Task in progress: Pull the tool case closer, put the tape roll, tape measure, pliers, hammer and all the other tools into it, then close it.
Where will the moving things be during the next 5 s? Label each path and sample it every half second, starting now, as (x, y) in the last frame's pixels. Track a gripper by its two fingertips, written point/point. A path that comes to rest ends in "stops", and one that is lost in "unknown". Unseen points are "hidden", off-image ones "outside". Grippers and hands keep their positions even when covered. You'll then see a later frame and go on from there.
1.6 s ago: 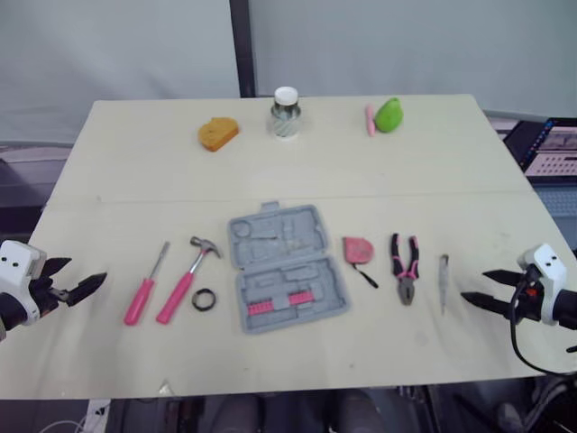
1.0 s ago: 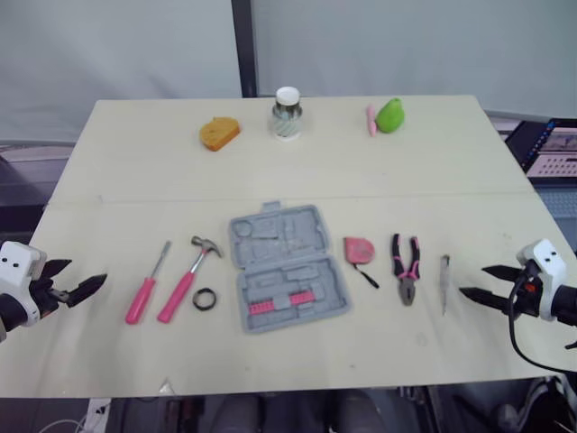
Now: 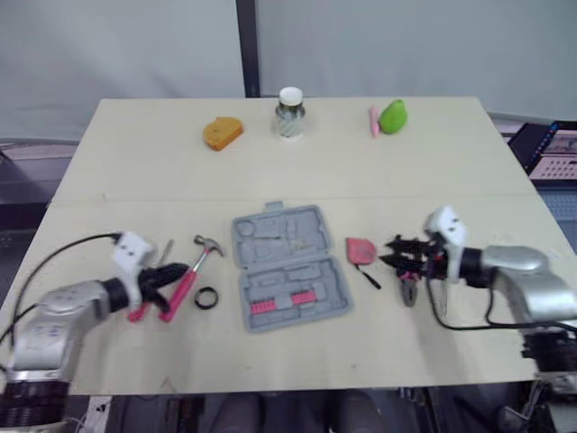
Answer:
gray plastic tool case: (288, 268) (288, 268) (288, 268) (288, 268) (289, 284) (290, 312) (290, 328) (291, 345) stops
left gripper: (187, 265)/(189, 268) (211, 266)/(213, 268) (235, 266)/(237, 268) (245, 266)/(247, 268) (244, 279)/(246, 281) (242, 305)/(244, 307) (242, 320)/(244, 322) (242, 335)/(244, 336) (240, 334)/(243, 336) (237, 333)/(240, 336) (213, 327)/(215, 329)
right gripper: (385, 244)/(378, 257) (364, 247)/(359, 255) (344, 249)/(340, 253) (333, 253)/(330, 255) (331, 270)/(328, 272) (334, 300)/(331, 302) (337, 317)/(334, 319) (340, 334)/(337, 336) (341, 333)/(338, 335) (344, 335)/(342, 337) (371, 323)/(367, 326)

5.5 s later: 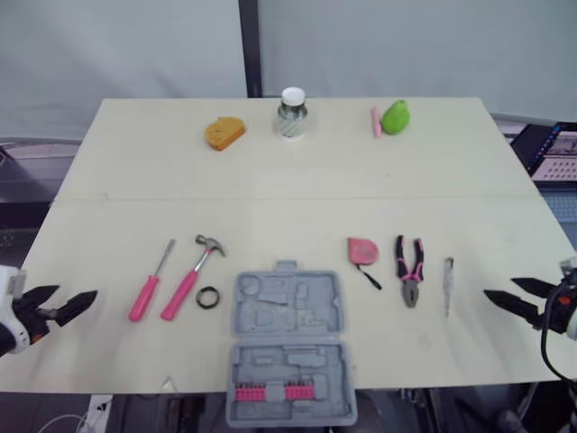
black tape roll: (207, 298) (207, 298) (207, 298) (207, 298) (207, 298) (209, 294) (212, 288) (229, 286) (246, 286) stops
left gripper: (60, 286)/(98, 290) (48, 290)/(86, 294) (187, 267)/(205, 299) (198, 280)/(210, 305) (209, 293)/(214, 311) (216, 296)/(218, 308) (219, 291)/(221, 297) (235, 289)/(238, 294) (250, 288)/(254, 296) stops
right gripper: (510, 279)/(483, 290) (518, 281)/(491, 293) (371, 246)/(369, 290) (353, 253)/(350, 299) (335, 259)/(331, 307) (328, 263)/(324, 311) (329, 264)/(325, 313) (330, 259)/(324, 306) (332, 253)/(322, 297) stops

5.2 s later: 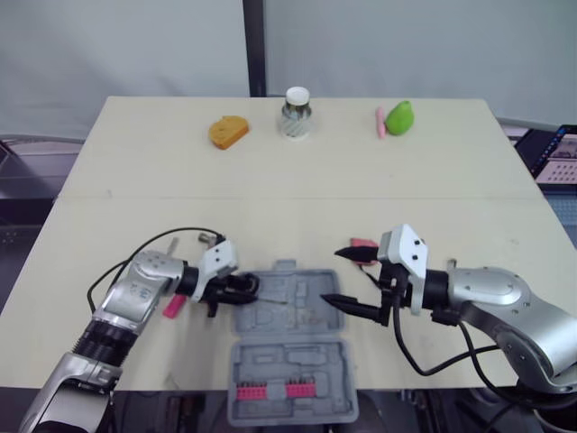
left gripper: (253, 286)/(258, 299) (258, 277)/(258, 300) (254, 268)/(258, 280) (259, 272)/(261, 283) (231, 259)/(234, 269) (203, 246)/(208, 254) (176, 233)/(182, 239) (61, 276)/(97, 284) (156, 258)/(184, 282) (261, 254)/(275, 294) (289, 265)/(298, 310)
right gripper: (334, 253)/(319, 296) (333, 254)/(319, 298) (336, 252)/(323, 295) (338, 247)/(324, 290) (377, 248)/(360, 284) (416, 248)/(396, 278) (455, 249)/(432, 272) (528, 277)/(497, 286) (473, 272)/(441, 284) (399, 272)/(375, 285) (362, 272)/(347, 283)

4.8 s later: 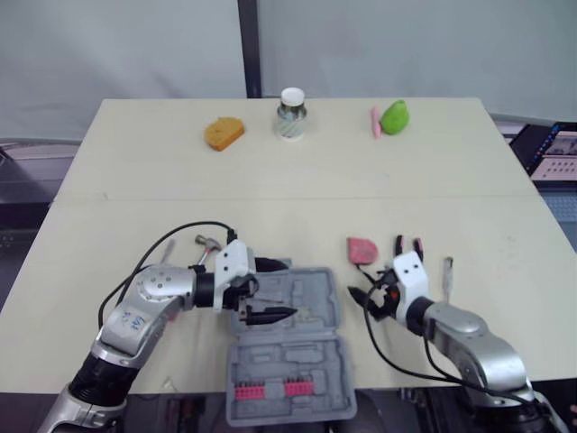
pink tape measure: (362, 252) (362, 252) (365, 266) (369, 317) (370, 334) (370, 334) (370, 334) (367, 328) (360, 314) (352, 300) (338, 288)
left gripper: (289, 266)/(298, 310) (288, 264)/(298, 309) (287, 273)/(294, 317) (281, 294)/(280, 342) (282, 301)/(279, 351) (289, 311)/(284, 365) (292, 313)/(287, 368) (290, 310)/(288, 364) (282, 301)/(287, 351) (274, 292)/(286, 338) (268, 286)/(286, 329)
right gripper: (364, 274)/(347, 287) (360, 269)/(347, 277) (369, 287)/(365, 290) (372, 344)/(369, 347) (376, 350)/(372, 364) (386, 314)/(386, 360) (364, 313)/(371, 358) (360, 309)/(366, 351) (355, 296)/(358, 334) (350, 283)/(350, 318) (337, 272)/(335, 304)

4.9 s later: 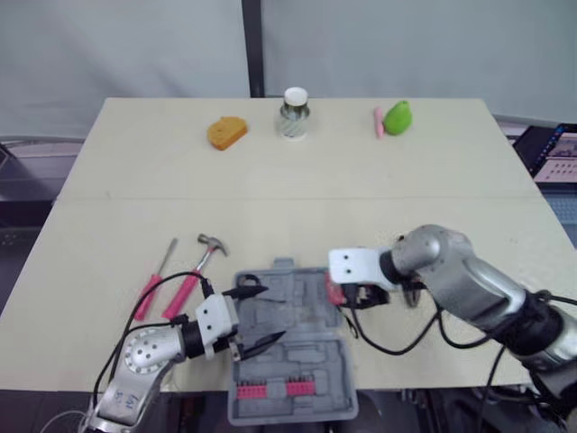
pink tape measure: (341, 289) (327, 287) (317, 286) stops
left gripper: (270, 288)/(287, 331) (262, 280)/(281, 319) (261, 280)/(280, 319) (261, 279)/(281, 318) (261, 274)/(280, 315) (262, 271)/(280, 312) (264, 269)/(281, 310) (260, 266)/(278, 307) (254, 264)/(271, 304) (247, 261)/(265, 300) (135, 272)/(165, 296)
right gripper: (340, 272)/(338, 305) (325, 272)/(324, 300) (316, 271)/(315, 300) (314, 268)/(313, 302) (312, 258)/(309, 286) (309, 262)/(306, 284) (306, 269)/(305, 285) (307, 273)/(306, 287) (311, 273)/(310, 288) (315, 274)/(313, 289) (436, 277)/(420, 293)

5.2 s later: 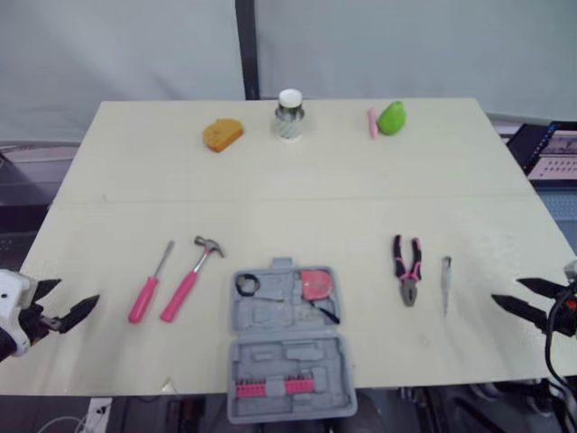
pink and black pliers: (409, 270) (409, 270) (409, 270) (409, 270) (409, 269) (405, 267) (316, 288) (283, 303) (275, 310) stops
left gripper: (62, 280)/(100, 295) (98, 272)/(129, 293) (213, 263)/(228, 302) (290, 277)/(298, 326) (296, 273)/(303, 321) (290, 279)/(298, 326) (209, 316)/(233, 359) (190, 325)/(221, 364) (189, 323)/(222, 359) (188, 319)/(222, 353) (189, 318)/(223, 352)
right gripper: (516, 280)/(490, 295) (490, 279)/(464, 295) (434, 280)/(410, 292) (417, 280)/(393, 285) (415, 282)/(391, 287) (416, 284)/(404, 289) (340, 285)/(337, 298) (311, 295)/(310, 309) (304, 302)/(302, 315) stops

